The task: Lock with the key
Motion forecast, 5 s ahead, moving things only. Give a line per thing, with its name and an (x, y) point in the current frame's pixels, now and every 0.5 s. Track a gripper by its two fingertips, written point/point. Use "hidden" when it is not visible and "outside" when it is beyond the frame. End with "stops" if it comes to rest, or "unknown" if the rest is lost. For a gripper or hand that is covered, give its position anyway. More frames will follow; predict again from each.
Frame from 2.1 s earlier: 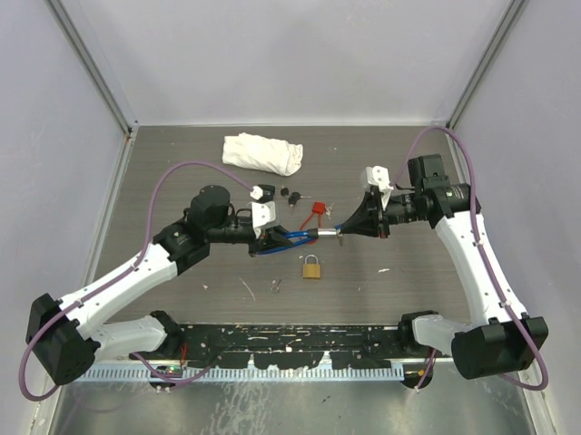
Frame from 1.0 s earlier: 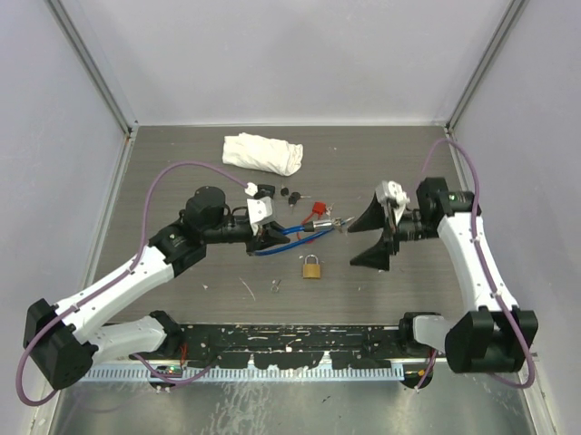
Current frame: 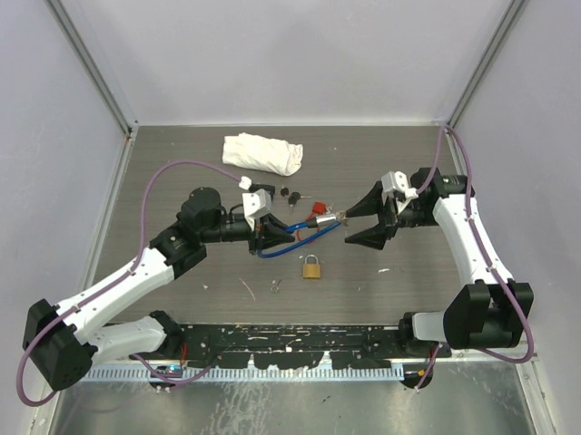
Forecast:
blue cable lock: (298, 235) (297, 234) (297, 234) (294, 233) (291, 231) (290, 229) (289, 228) (288, 227) (289, 226) (290, 231) (290, 234)
small silver keys on a ring: (341, 218) (341, 217) (340, 216) (337, 209) (335, 203) (334, 196) (332, 192) (330, 191) (330, 192) (330, 208) (331, 212)
robot's left gripper: (294, 233)/(295, 236) (292, 232)/(293, 235) (290, 231)/(291, 234) (289, 232)/(290, 235) (289, 227)/(290, 230) (290, 218)/(292, 220) (290, 217)/(292, 220) (285, 216)/(287, 218) (285, 214)/(287, 217) (284, 222)/(285, 225) (286, 227)/(287, 230)
robot's right gripper: (345, 239)/(342, 215) (342, 229)/(342, 228) (344, 227)/(343, 225) (355, 213)/(355, 212) (363, 218)/(369, 196) (339, 212)/(352, 193) (324, 200)/(329, 193) (330, 197)/(330, 197) (331, 200)/(331, 200) (339, 192)/(340, 192) (340, 207)/(350, 190)

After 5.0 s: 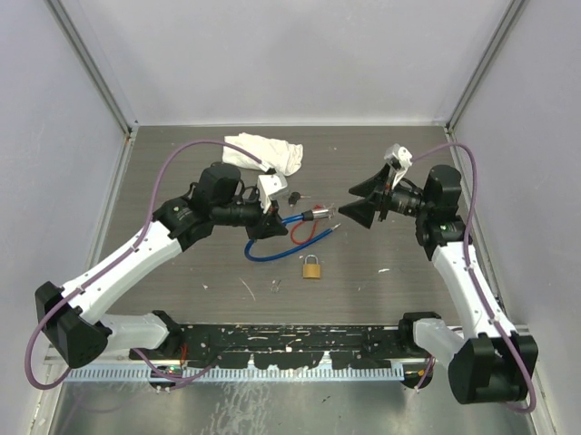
blue cable lock: (290, 234) (290, 238) (290, 238) (290, 238) (290, 239) (290, 240) (289, 240) (286, 233) (285, 215) (288, 183) (293, 171)
small silver keys on a ring: (331, 212) (334, 223) (335, 225) (335, 225) (335, 225) (334, 227) (333, 228) (328, 212) (322, 173) (311, 115) (305, 99)
robot's left gripper: (286, 227)/(287, 230) (287, 234)/(288, 237) (289, 233)/(290, 236) (286, 234)/(286, 237) (285, 234)/(285, 238) (287, 234)/(288, 237) (284, 233)/(284, 237) (282, 234)/(283, 237) (281, 199)/(283, 201) (282, 149)/(283, 148) (284, 133)/(285, 132)
robot's right gripper: (340, 207)/(349, 190) (336, 211)/(338, 203) (334, 214)/(335, 211) (332, 218)/(332, 218) (343, 199)/(344, 193) (333, 216)/(333, 211) (329, 219)/(329, 219) (335, 207)/(336, 206) (355, 209)/(358, 192) (353, 218)/(356, 200) (350, 210)/(356, 203)

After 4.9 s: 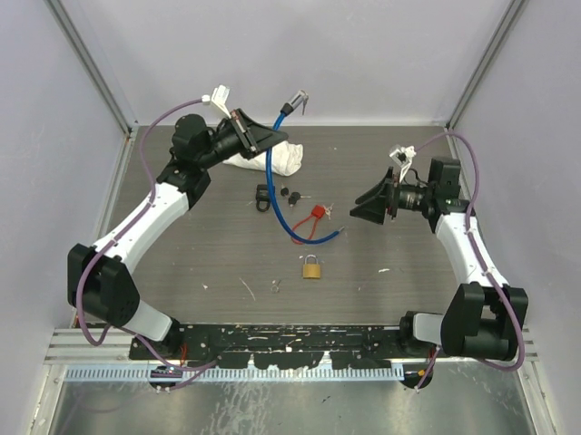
blue cable lock: (292, 172) (297, 163) (300, 155) (300, 160) (299, 173) (303, 193) (301, 192) (304, 196) (303, 198) (304, 199) (306, 208)
small silver keys on a ring: (305, 101) (308, 85) (309, 74) (303, 82) (300, 99) (296, 122) (305, 121) (326, 136) (328, 139) (330, 141) (330, 152)
robot's left gripper: (285, 135)/(286, 134) (288, 118)/(290, 117) (295, 122)/(296, 122) (293, 129)/(295, 129) (287, 144)/(288, 143) (281, 174)/(281, 174) (284, 170)/(283, 169) (296, 181)/(295, 180) (300, 185)/(299, 184) (300, 187)/(300, 186) (299, 197)/(299, 196)
robot's right gripper: (351, 212)/(356, 201) (339, 207)/(345, 219) (337, 221)/(342, 236) (332, 226)/(336, 241) (330, 223)/(331, 226) (340, 194)/(342, 195) (329, 198)/(331, 195) (319, 181)/(322, 177) (313, 184)/(316, 180) (314, 182)/(317, 179) (319, 187)/(322, 183)

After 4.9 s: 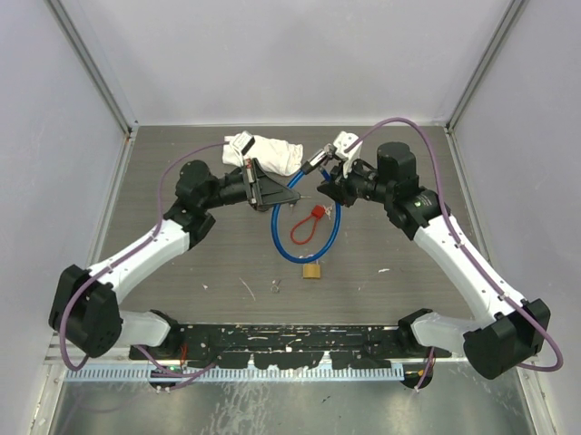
blue cable lock: (306, 207) (302, 217) (300, 226) (305, 223) (311, 220) (315, 212) (328, 193) (330, 188) (329, 187) (321, 191) (306, 194)
small silver keys on a ring: (330, 150) (329, 163) (328, 172) (333, 168) (339, 163) (348, 156) (369, 145) (376, 143) (377, 142) (368, 149) (352, 158)
robot's left gripper: (300, 196)/(300, 195) (293, 208)/(294, 208) (289, 213)/(293, 212) (278, 211)/(287, 210) (249, 213)/(262, 224) (230, 215)/(244, 232) (293, 222)/(314, 247) (335, 206)/(360, 221) (354, 198)/(367, 204) (352, 198)/(355, 200) (341, 196)/(343, 198)
robot's right gripper: (319, 187)/(321, 183) (317, 195)/(319, 191) (312, 208)/(314, 204) (308, 209)/(309, 205) (316, 203)/(318, 199) (323, 192)/(325, 188) (343, 177)/(346, 175) (348, 172)/(352, 171) (348, 172)/(351, 171) (342, 176)/(347, 173) (334, 189)/(342, 177)

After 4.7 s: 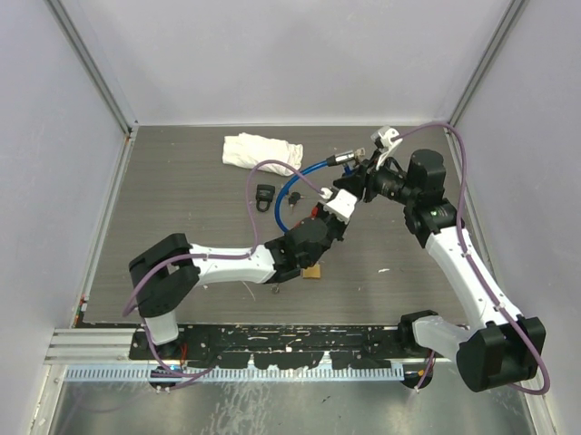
blue cable lock: (315, 195) (297, 194) (277, 199) (257, 217) (252, 227) (253, 227) (255, 227) (258, 227) (261, 227) (262, 227) (262, 234)
small silver keys on a ring: (360, 155) (346, 160) (332, 172) (313, 193) (306, 203) (309, 206) (313, 208) (316, 210) (319, 209) (322, 208) (316, 209)
robot's left gripper: (346, 202)/(349, 203) (335, 196)/(338, 198) (308, 211)/(310, 213) (286, 230)/(288, 233) (280, 240)/(281, 243) (280, 240)/(282, 242) (282, 242)/(283, 245) (284, 243)/(285, 245) (286, 241)/(287, 244) (287, 240)/(288, 243) (292, 243)/(293, 245)
robot's right gripper: (335, 181)/(343, 174) (338, 196)/(345, 181) (342, 200)/(345, 184) (339, 207)/(341, 191) (337, 217)/(338, 201) (338, 215)/(338, 203) (337, 214)/(338, 207) (332, 200)/(334, 201) (321, 204)/(323, 206) (320, 207)/(320, 208) (315, 203)/(316, 203)

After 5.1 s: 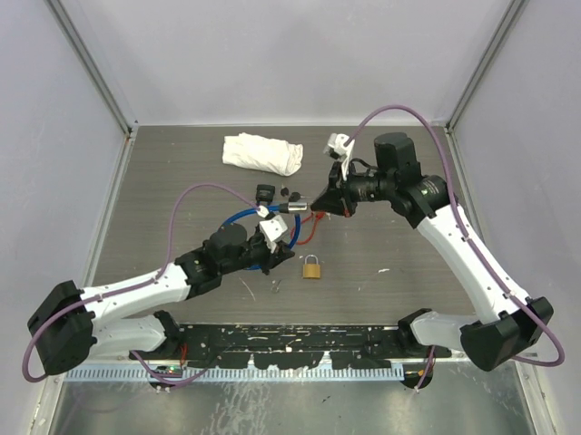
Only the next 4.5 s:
blue cable lock: (262, 236) (270, 234) (271, 233) (271, 231) (269, 222) (267, 221) (246, 229) (219, 240) (192, 253) (197, 260)
small silver keys on a ring: (313, 209) (325, 204) (327, 210) (329, 215) (329, 208) (326, 206) (333, 220) (343, 240) (270, 250) (237, 247)
robot's left gripper: (292, 247)/(293, 250) (294, 254)/(295, 256) (292, 246)/(293, 247) (282, 249)/(283, 250) (279, 244)/(281, 245) (283, 246)/(284, 247) (267, 239)/(269, 240) (247, 249)/(250, 250) (222, 255)/(225, 255) (212, 244)/(227, 238)
robot's right gripper: (313, 205)/(313, 205) (326, 200)/(327, 199) (333, 195)/(334, 195) (325, 210)/(325, 209) (329, 207)/(329, 207) (327, 205)/(327, 204) (323, 214)/(324, 213) (344, 238)/(344, 238) (272, 248)/(272, 247) (237, 245)/(238, 244)

